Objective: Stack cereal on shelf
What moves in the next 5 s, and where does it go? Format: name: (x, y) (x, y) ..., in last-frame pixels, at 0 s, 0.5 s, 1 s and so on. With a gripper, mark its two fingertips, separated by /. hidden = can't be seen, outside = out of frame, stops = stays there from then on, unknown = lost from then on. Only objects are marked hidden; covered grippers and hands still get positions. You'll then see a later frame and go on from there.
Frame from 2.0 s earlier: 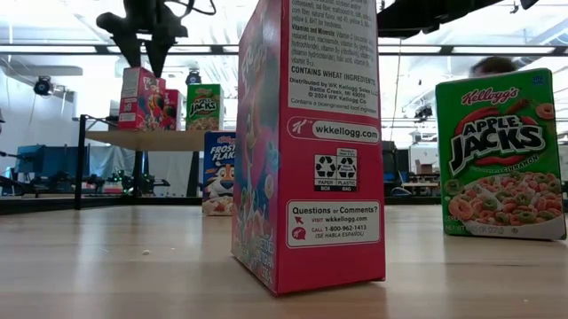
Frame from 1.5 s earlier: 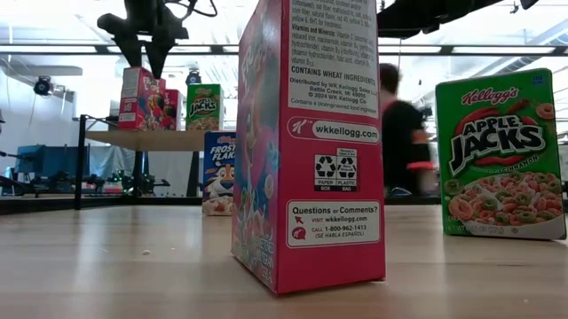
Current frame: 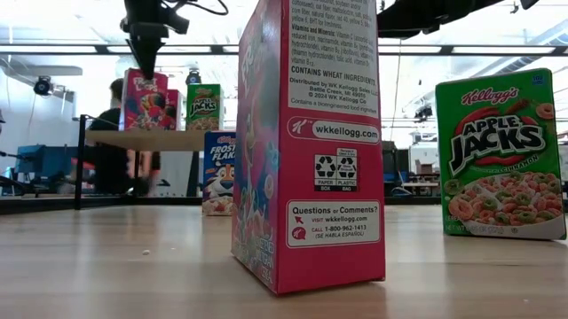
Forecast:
red Froot Loops cereal box: (145, 100) (147, 101) (150, 102) (152, 103) stops
robot's left gripper: (146, 76)/(149, 79) (158, 76)/(155, 79) (160, 80)/(154, 82) (157, 83)/(150, 84) (157, 80)/(149, 83) (161, 79)/(155, 82) (161, 79)/(154, 83) (163, 74)/(159, 76) (176, 71)/(180, 71) (176, 82)/(177, 82) (173, 83)/(173, 83)

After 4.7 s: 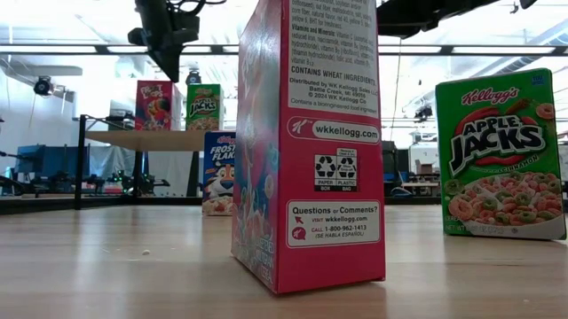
robot's left gripper: (175, 82)/(175, 83) (169, 85)/(170, 85) (172, 82)/(173, 82) (146, 54)/(147, 54) (123, 66)/(123, 66) (129, 77)/(129, 77) (131, 80)/(131, 80) (132, 80)/(132, 80) (133, 79)/(133, 79) (136, 80)/(136, 80) (138, 80)/(138, 80)

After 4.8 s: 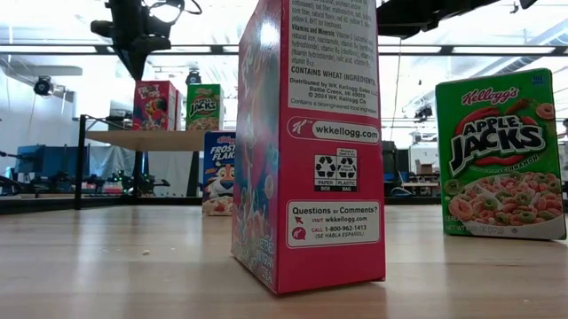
blue Frosted Flakes cereal box: (230, 174) (230, 174) (230, 174) (230, 174) (230, 174) (230, 174) (230, 174) (230, 174) (230, 174) (230, 173) (229, 153)
robot's left gripper: (138, 80)/(138, 80) (137, 78)/(137, 78) (165, 45)/(165, 45) outside outside outside outside stops
robot's right gripper: (368, 21)/(360, 28) (368, 21)/(360, 28) (366, 15)/(359, 27) (358, 24)/(357, 42) (324, 51)/(328, 65) (282, 65)/(289, 75) (262, 85)/(268, 93) (252, 121)/(258, 125) (245, 135)/(251, 137) (242, 144)/(247, 145) (243, 144)/(247, 144)

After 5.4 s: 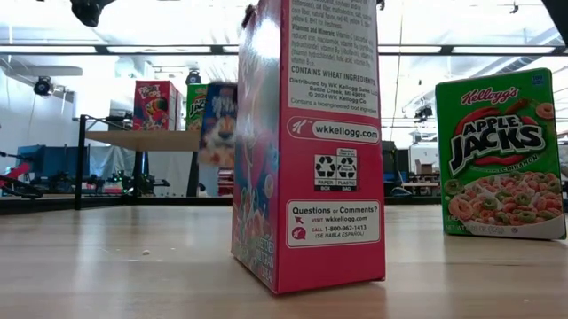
blue Frosted Flakes cereal box: (229, 126) (233, 67) (241, 77) (249, 86) (252, 94) (252, 94) (254, 96) (256, 97) (256, 97) hidden hidden
robot's right gripper: (244, 99)/(248, 104) (246, 42)/(249, 48) (258, 52)/(261, 55) (262, 70)/(264, 72) (257, 74)/(260, 75) (258, 70)/(261, 71) (259, 71)/(262, 72) (259, 71)/(262, 73) (258, 67)/(261, 69) (262, 55)/(265, 58) (285, 59)/(286, 62)

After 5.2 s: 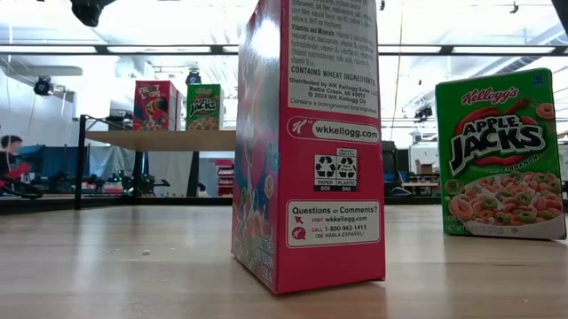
robot's left gripper: outside outside outside outside outside (193, 26)/(193, 26) (215, 79)/(215, 79) (227, 98)/(227, 98) stops
robot's right gripper: (292, 80)/(293, 80) (280, 91)/(280, 91) (276, 88)/(276, 88) (279, 83)/(279, 83) (290, 83)/(290, 83) (298, 85)/(298, 85) (302, 83)/(302, 83) (305, 89)/(305, 89) stops

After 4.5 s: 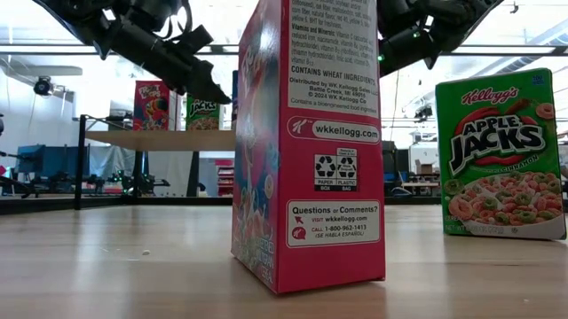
robot's left gripper: (230, 101)/(230, 101) (229, 102)/(229, 102) (231, 101)/(231, 101) (232, 100)/(232, 100) (220, 62)/(220, 62) outside outside outside (285, 16)/outside (288, 12)/outside (302, 14)/outside
robot's right gripper: (305, 91)/(305, 91) (305, 91)/(305, 91) (305, 91)/(305, 91) (305, 91)/(305, 91) (306, 85)/(306, 85) (319, 76)/(319, 76) (357, 32)/(357, 32) (372, 1)/(372, 1) stops

